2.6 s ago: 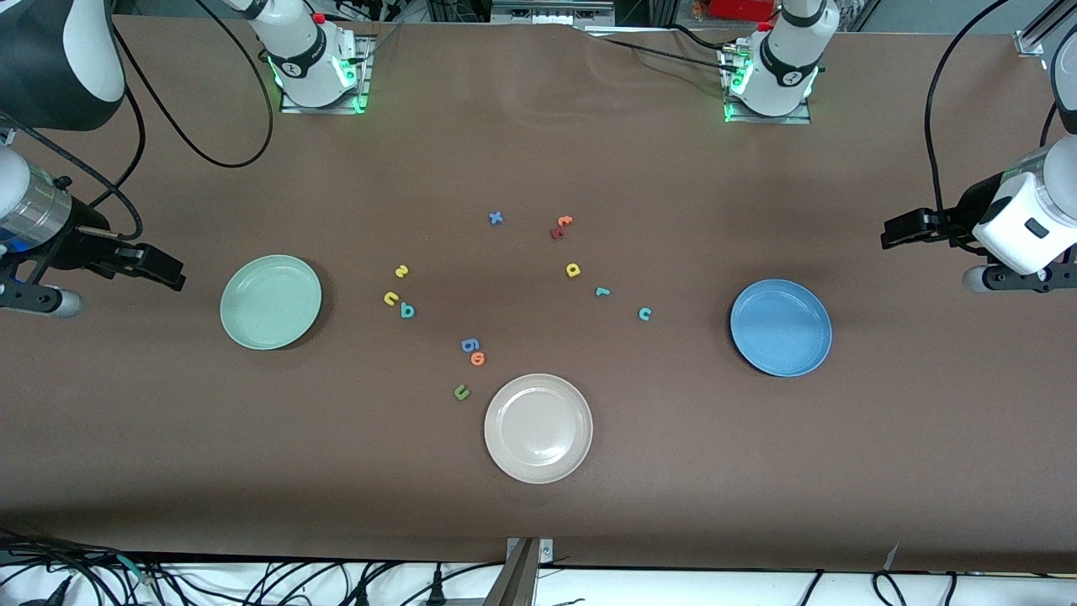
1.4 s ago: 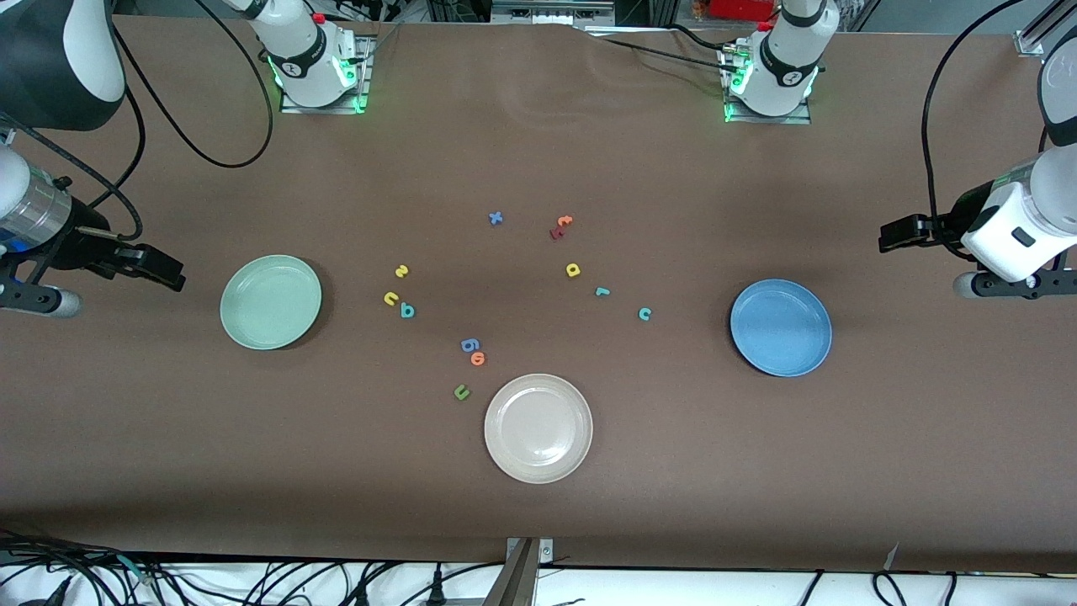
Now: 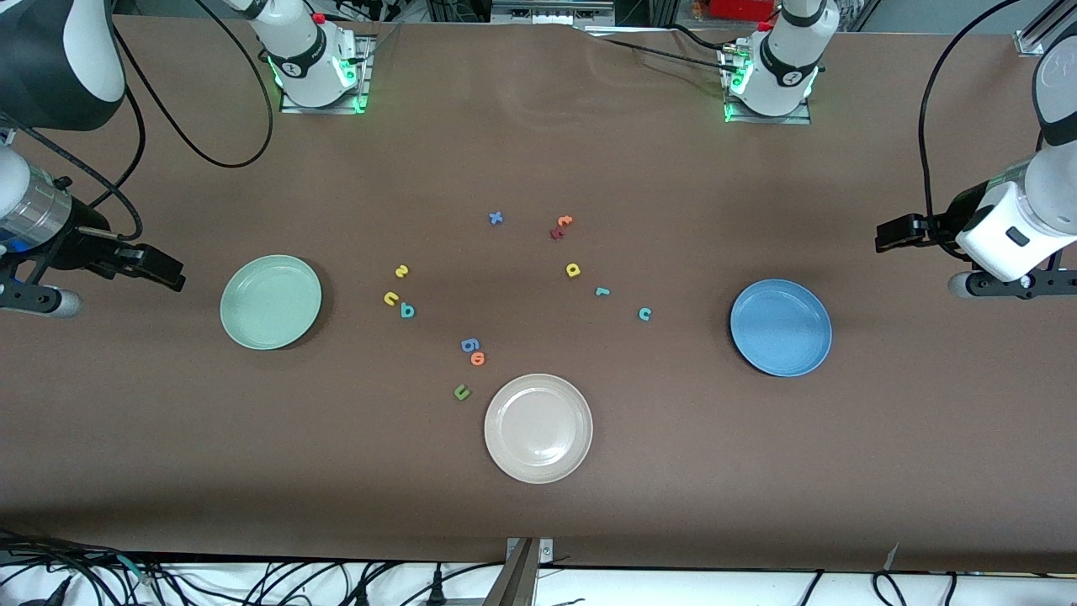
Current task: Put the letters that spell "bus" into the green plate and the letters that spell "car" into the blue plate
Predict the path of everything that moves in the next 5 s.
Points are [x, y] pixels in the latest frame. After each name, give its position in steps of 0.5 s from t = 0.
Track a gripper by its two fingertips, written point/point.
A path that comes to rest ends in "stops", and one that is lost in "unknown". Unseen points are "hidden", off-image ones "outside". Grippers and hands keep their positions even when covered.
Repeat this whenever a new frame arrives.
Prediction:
robot's right gripper: [118, 274]/[180, 285] [118, 274]/[180, 285] [118, 274]/[180, 285] [118, 274]/[180, 285] [118, 274]/[180, 285] [118, 274]/[180, 285] [118, 274]/[180, 285] [118, 274]/[180, 285] [136, 269]/[192, 290] [226, 258]/[272, 290] [323, 256]/[360, 293]

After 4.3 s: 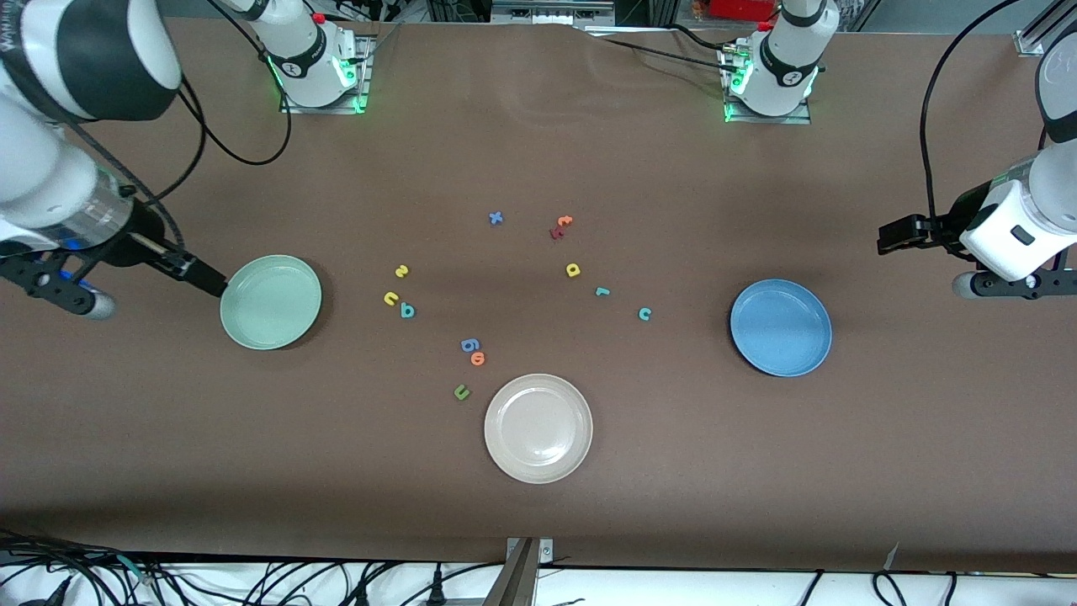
yellow letter s: [401, 271] [401, 271] [401, 271] [401, 271] [401, 271] [401, 271] [401, 271] [401, 271] [401, 271] [401, 271] [349, 257]
robot's left gripper: [881, 247]/[944, 246] [881, 247]/[944, 246] [880, 247]/[944, 246] [879, 258]/[942, 257] [858, 264]/[920, 265] [780, 274]/[835, 281] [697, 292]/[746, 305] [651, 304]/[696, 314] [607, 291]/[649, 298] [613, 297]/[654, 305] [619, 302]/[660, 310]
robot's right gripper: [171, 263]/[222, 290] [290, 255]/[331, 292] [345, 261]/[379, 296] [372, 257]/[403, 287] [379, 256]/[406, 283] [391, 262]/[414, 284] [395, 266]/[412, 281] [395, 267]/[412, 283] [399, 272]/[409, 281] [401, 272]/[407, 278] [348, 254]/[356, 260]

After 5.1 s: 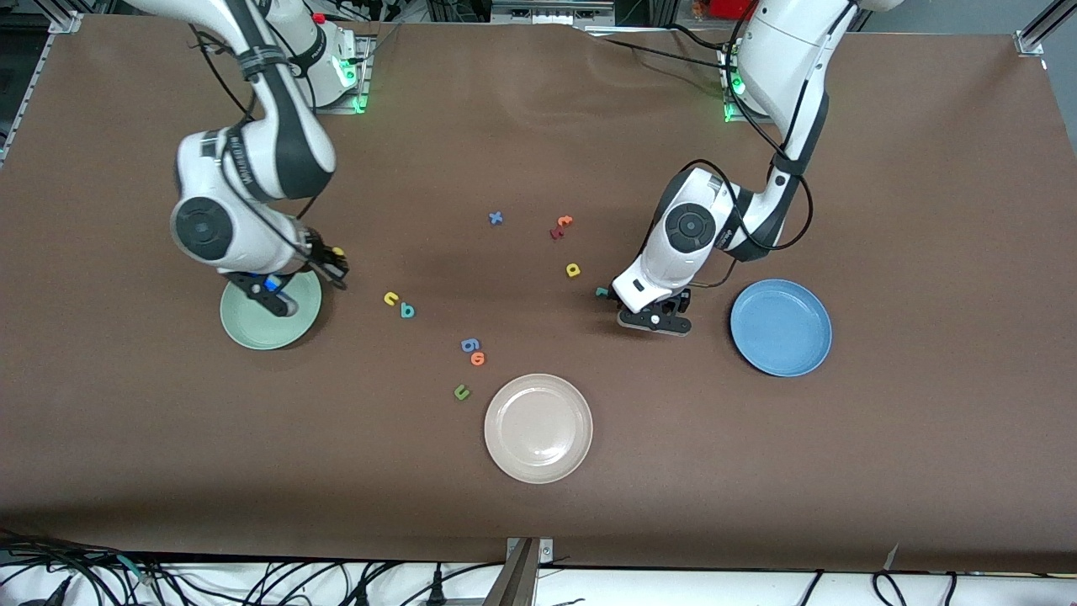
yellow letter s: [340, 254] [267, 261] [253, 281] [252, 286] hidden hidden [252, 286] stops
robot's left gripper: [619, 303]/[660, 310] [622, 305]/[657, 311] [629, 308]/[650, 312] [633, 310]/[645, 312] [635, 312]/[646, 313] [684, 321]/[695, 323] [753, 321]/[764, 325] [754, 319]/[778, 328] [690, 303]/[735, 316] [611, 287]/[654, 290] [588, 287]/[629, 288]
robot's right gripper: [334, 254]/[343, 260] [261, 264]/[270, 268] [243, 283]/[253, 285] [249, 288]/[259, 291] [228, 284]/[267, 295] [266, 276]/[306, 297] [335, 277]/[366, 308] [365, 283]/[387, 317] [375, 275]/[397, 308] [379, 272]/[402, 304] [376, 272]/[403, 300]

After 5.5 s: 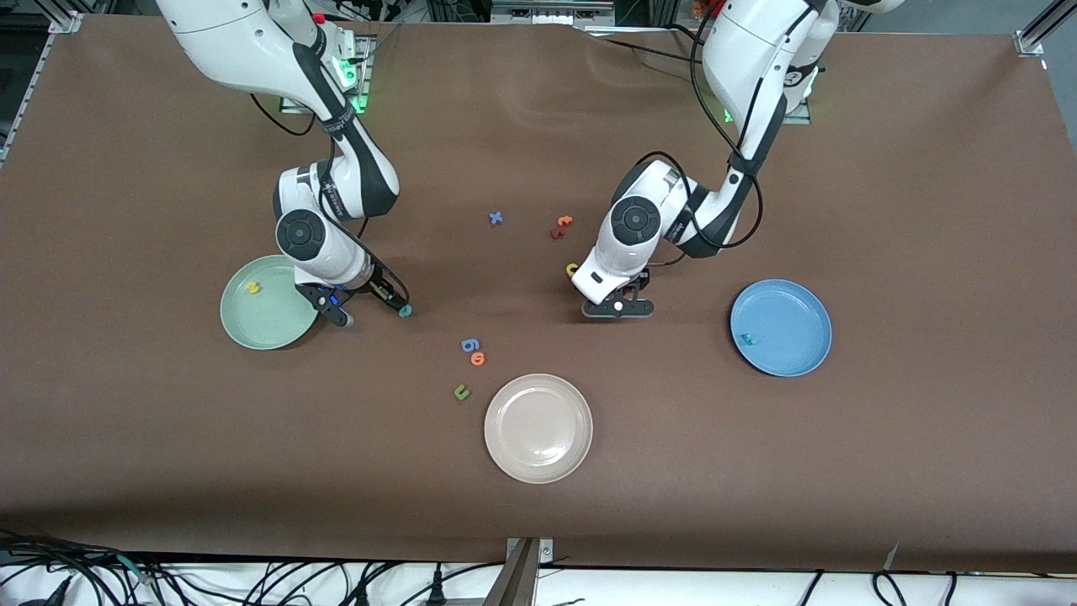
robot's left gripper: [586, 288]/[620, 289] [589, 289]/[615, 289] [589, 288]/[609, 288] [593, 288]/[608, 288] [594, 289]/[608, 288] [656, 297]/[671, 299] [733, 297]/[748, 301] [754, 313]/[769, 318] [769, 325]/[801, 339] [683, 302]/[727, 312] [607, 275]/[650, 273]
robot's right gripper: [370, 275]/[399, 301] [368, 276]/[397, 301] [374, 281]/[395, 299] [379, 286]/[388, 294] [375, 284]/[384, 292] [303, 275]/[314, 281] [278, 281]/[289, 286] [266, 280]/[299, 295] [304, 275]/[341, 300] [354, 292]/[397, 303] [369, 313]/[412, 312]

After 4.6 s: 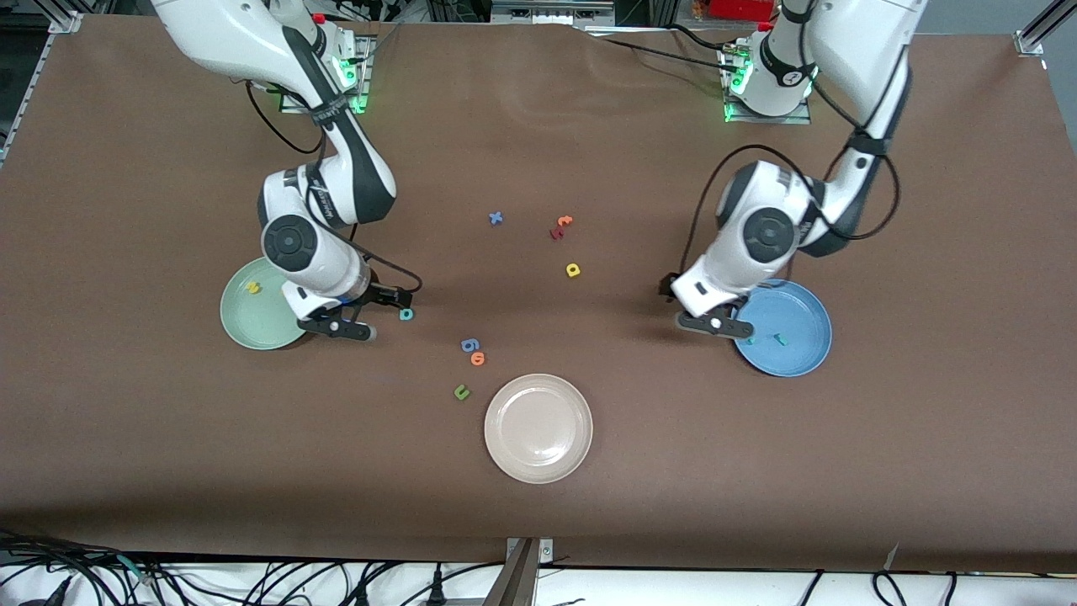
robot's left gripper: [671, 298]/[715, 306] [601, 274]/[644, 270] [565, 263]/[605, 252] [558, 266]/[597, 254] [555, 271]/[592, 259] [564, 270]/[581, 265] [566, 270]/[578, 266] [630, 284]/[643, 283] [709, 295]/[723, 297] [761, 311]/[774, 314] [763, 320]/[793, 327]
robot's right gripper: [358, 296]/[401, 304] [372, 314]/[415, 312] [389, 316]/[424, 313] [391, 316]/[421, 314] [392, 316]/[416, 315] [398, 317]/[410, 317] [364, 315]/[376, 316] [281, 301]/[295, 304] [261, 310]/[274, 313] [250, 311]/[278, 316] [209, 296]/[260, 305]

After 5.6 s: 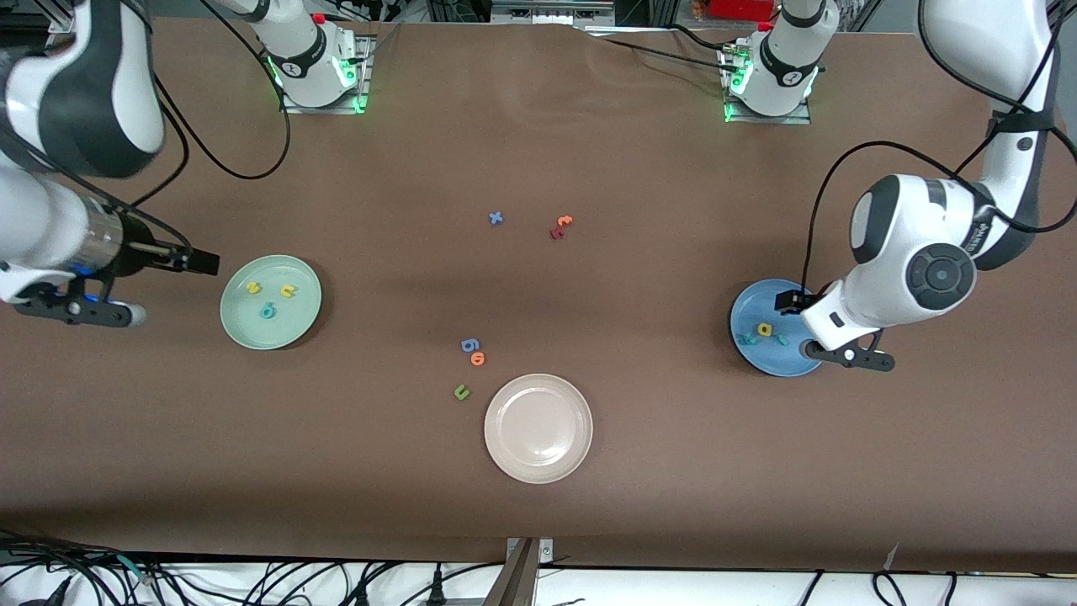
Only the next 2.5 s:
robot's left gripper: [785, 310]/[836, 319] [821, 286]/[876, 293] [866, 234]/[929, 239] [896, 208]/[966, 212] [903, 216]/[970, 218] [899, 216]/[966, 219]
robot's right gripper: [153, 258]/[213, 267] [116, 235]/[179, 245] [67, 221]/[132, 233] [48, 216]/[115, 228] [39, 207]/[109, 218] [36, 200]/[106, 212]

